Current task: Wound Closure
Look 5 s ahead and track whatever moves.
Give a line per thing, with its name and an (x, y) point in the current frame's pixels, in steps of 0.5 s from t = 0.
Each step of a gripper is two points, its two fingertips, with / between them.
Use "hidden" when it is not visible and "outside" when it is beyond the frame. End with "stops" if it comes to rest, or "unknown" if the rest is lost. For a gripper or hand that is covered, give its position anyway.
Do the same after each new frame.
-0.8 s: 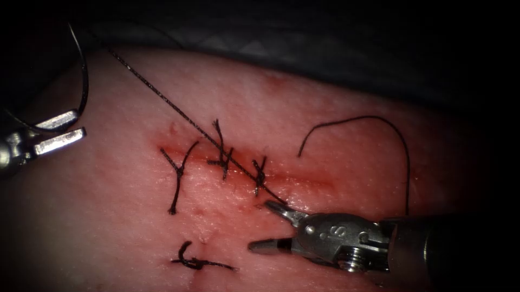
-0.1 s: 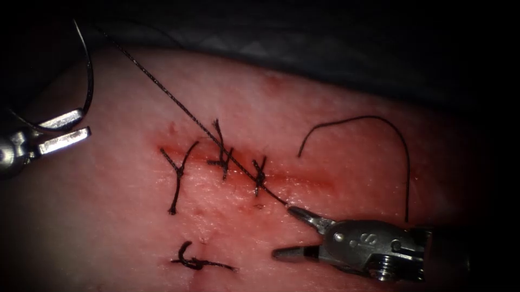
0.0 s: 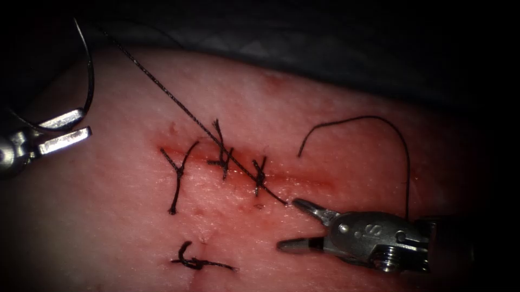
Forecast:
curved metal suture needle: (85, 99) (89, 97) (95, 98) (124, 103) (141, 108) (142, 108) (111, 92) (81, 76) (90, 79) (118, 91) (135, 99)
long black suture thread: (245, 154) (242, 153) (244, 152) (227, 187) (199, 199) (198, 199) (204, 197) (201, 199) (193, 201) (201, 200) (208, 200)
left gripper: (81, 114)/(90, 132) (84, 115)/(93, 135) (89, 118)/(98, 139) (121, 126)/(128, 146) (119, 132)/(126, 152) (120, 133)/(127, 153) (91, 112)/(97, 132) (61, 94)/(69, 114) (70, 99)/(78, 119) (99, 113)/(105, 133) (117, 123)/(122, 142)
right gripper: (292, 201)/(277, 246) (285, 174)/(269, 216) (273, 187)/(271, 194) (244, 256)/(242, 264) outside outside outside outside (355, 201)/(359, 241) (358, 141)/(346, 160) (340, 126)/(322, 138)

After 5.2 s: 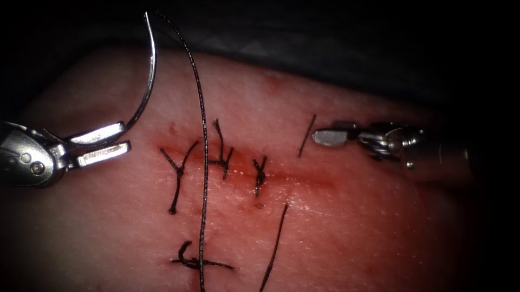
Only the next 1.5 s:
right gripper: (331, 126)/(312, 137) (316, 117)/(304, 126) (302, 109)/(295, 114) (293, 104)/(290, 107)

